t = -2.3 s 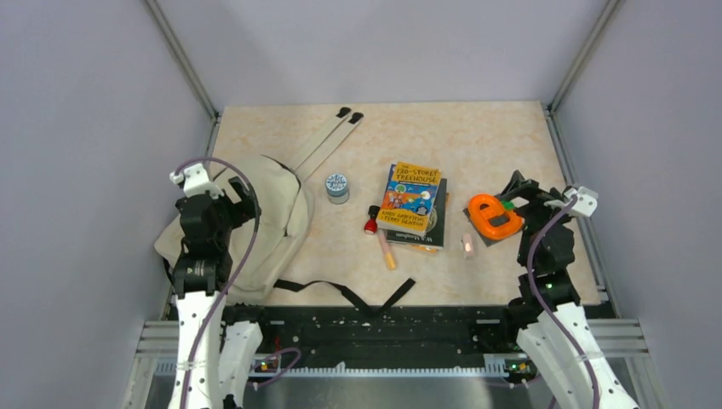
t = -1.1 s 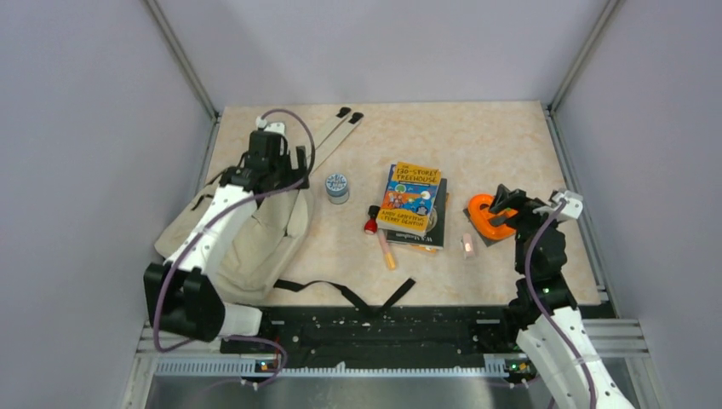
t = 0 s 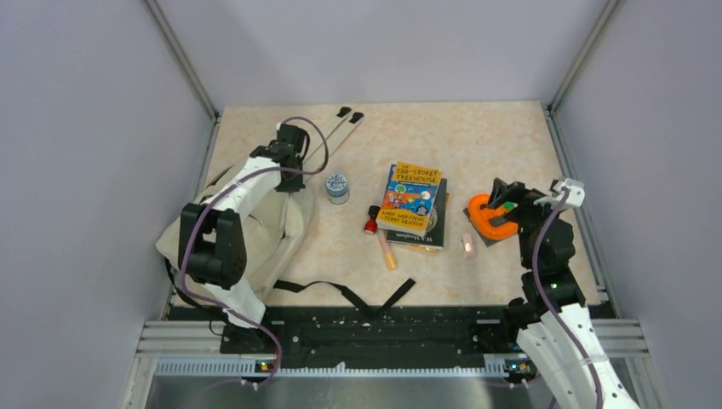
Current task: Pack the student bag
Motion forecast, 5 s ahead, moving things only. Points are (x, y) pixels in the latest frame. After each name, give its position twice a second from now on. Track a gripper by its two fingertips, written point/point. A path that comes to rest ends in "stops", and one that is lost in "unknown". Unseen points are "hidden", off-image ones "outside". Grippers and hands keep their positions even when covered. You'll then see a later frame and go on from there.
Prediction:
cream backpack: (243, 229) (272, 219) (296, 217) (313, 218) (323, 221) (334, 223) (345, 222) stops
robot's left gripper: (290, 191)/(291, 191) (294, 171)/(294, 171) (320, 175)/(320, 175) (337, 179)/(337, 179) (348, 188)/(349, 188) (344, 184)/(365, 202) (337, 218)/(360, 231) (364, 249)/(383, 263) (368, 237)/(381, 246) (372, 244)/(381, 250) (380, 248)/(380, 248)
robot's right gripper: (497, 179)/(531, 188) (465, 188)/(497, 189) (415, 195)/(438, 189) (374, 200)/(392, 193) (357, 196)/(367, 193) (375, 189)/(376, 189) (400, 190)/(401, 190) (405, 192)/(405, 192) stops

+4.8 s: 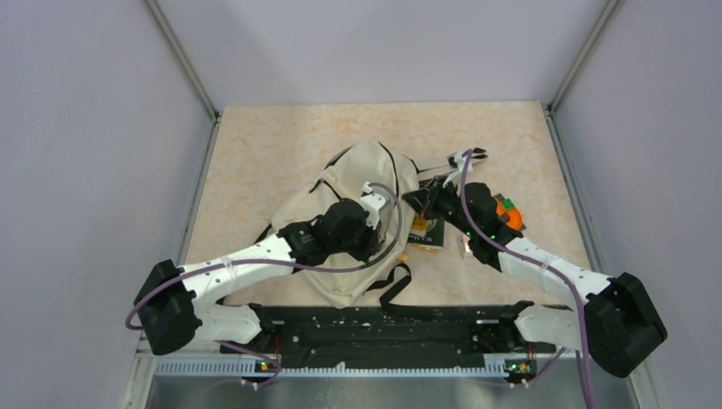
cream backpack: (345, 224) (345, 224) (346, 225) (346, 225) (346, 224) (344, 225) (335, 226) (330, 228) (338, 226) stops
robot's left gripper: (379, 248)/(379, 248) (385, 244)/(385, 244) (387, 236)/(387, 236) (386, 230)/(386, 230) (390, 223)/(390, 223) (390, 218)/(390, 218) (389, 212)/(389, 212) (384, 205)/(384, 205) (380, 202)/(380, 202) (381, 209)/(381, 209) (381, 210)/(381, 210)
robot's right gripper: (405, 194)/(405, 194) (407, 194)/(407, 194) (408, 194)/(409, 194) (408, 194)/(409, 194) (408, 195)/(408, 195) (404, 196)/(404, 196) (394, 200)/(394, 200) (384, 207)/(384, 207) (399, 206)/(413, 201) (390, 221)/(402, 210) (372, 229)/(380, 222)

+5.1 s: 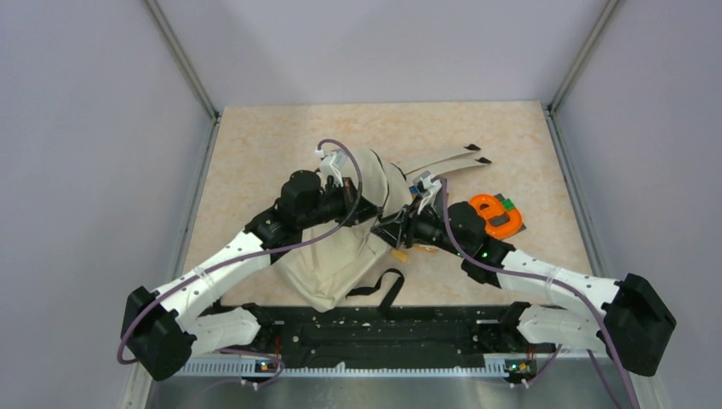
robot's left gripper: (381, 210)/(381, 210) (379, 209)/(379, 209) (374, 210)/(379, 211) (346, 207)/(368, 216) (367, 213)/(388, 227) (375, 213)/(393, 224) (386, 220)/(394, 226) (390, 224)/(391, 224) (388, 222)/(388, 222) (386, 223)/(386, 223) (378, 228)/(378, 229)
robot's right gripper: (371, 227)/(380, 220) (369, 218)/(375, 214) (376, 216)/(376, 216) (389, 215)/(389, 215) (392, 212)/(392, 212) (390, 214)/(391, 214) (391, 212)/(391, 212) (399, 206)/(399, 206) (403, 195)/(403, 195) (401, 185)/(402, 185) (396, 178)/(397, 178)

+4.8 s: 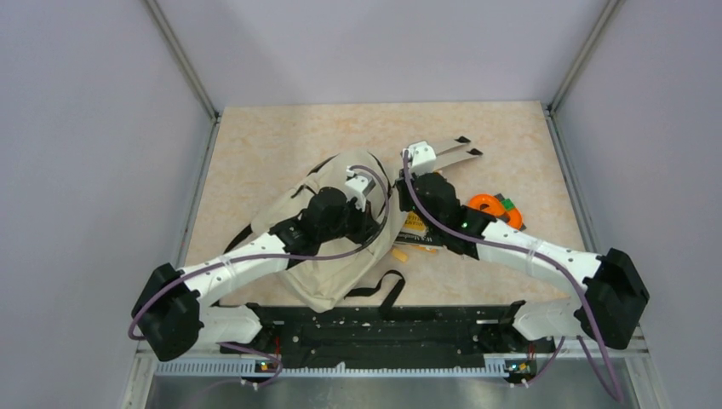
cream backpack: (329, 229) (322, 230) (316, 230) (316, 231) (316, 232) (319, 237) stops
robot's left gripper: (380, 228)/(380, 228) (371, 231)/(371, 231) (347, 229)/(359, 232) (353, 204)/(377, 209) (370, 199)/(377, 200) (379, 213)/(379, 213) (378, 221)/(378, 221) (378, 229)/(378, 229) (378, 233)/(378, 233) (355, 233)/(371, 236) (353, 206)/(371, 205)
robot's right gripper: (398, 181)/(399, 181) (390, 174)/(390, 174) (379, 178)/(380, 178) (377, 183)/(378, 183) (383, 191)/(383, 191) (393, 197)/(393, 196) (389, 195)/(389, 195) (385, 194)/(385, 194) (377, 188)/(377, 188) (373, 181)/(374, 181) (373, 183)/(374, 182)

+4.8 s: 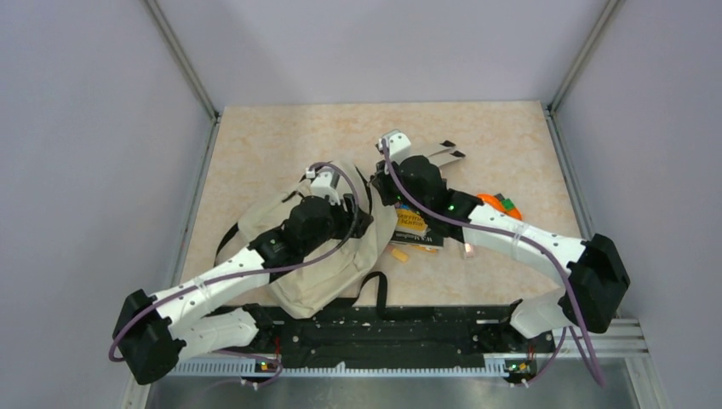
robot's left gripper: (355, 217)/(372, 218) (350, 203)/(366, 200) (355, 199)/(370, 195) (359, 209)/(370, 207) (368, 210)/(368, 210) (364, 218)/(364, 218) (364, 223)/(364, 223) (362, 224)/(362, 224) (360, 226)/(360, 226) (357, 234)/(360, 234) (358, 214)/(368, 213)
robot's right gripper: (374, 179)/(374, 179) (371, 185)/(371, 184) (369, 187)/(370, 187) (370, 190)/(371, 189) (364, 186)/(364, 186) (359, 182)/(359, 182) (351, 178)/(363, 169) (356, 189)/(376, 174) (373, 193)/(375, 192) (375, 217)/(375, 217) (375, 223)/(376, 222)

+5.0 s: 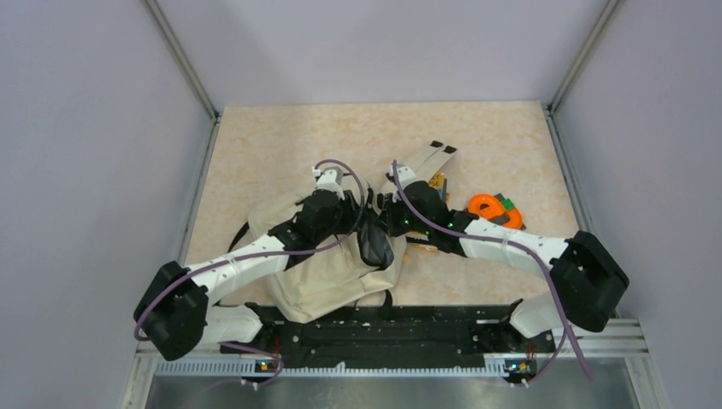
cream backpack: (326, 247) (326, 247) (326, 247) (327, 247) (328, 248) (331, 248) (335, 248) (336, 246) (336, 244) (337, 242) (357, 253)
robot's left gripper: (359, 215)/(368, 215) (369, 219)/(369, 219) (371, 221)/(371, 221) (370, 221)/(370, 221) (369, 222)/(369, 222) (373, 221)/(373, 221) (376, 220)/(376, 220) (363, 203)/(363, 203) (351, 203)/(351, 203) (349, 205)/(349, 205) (357, 203)/(357, 203)
robot's right gripper: (375, 222)/(376, 222) (375, 205)/(389, 200) (368, 189)/(379, 185) (368, 196)/(375, 193) (369, 193)/(370, 193) (367, 176)/(367, 176) (362, 169)/(363, 169) (351, 166)/(351, 166) (338, 165)/(338, 165) (324, 162)/(324, 162) (327, 169)/(327, 169)

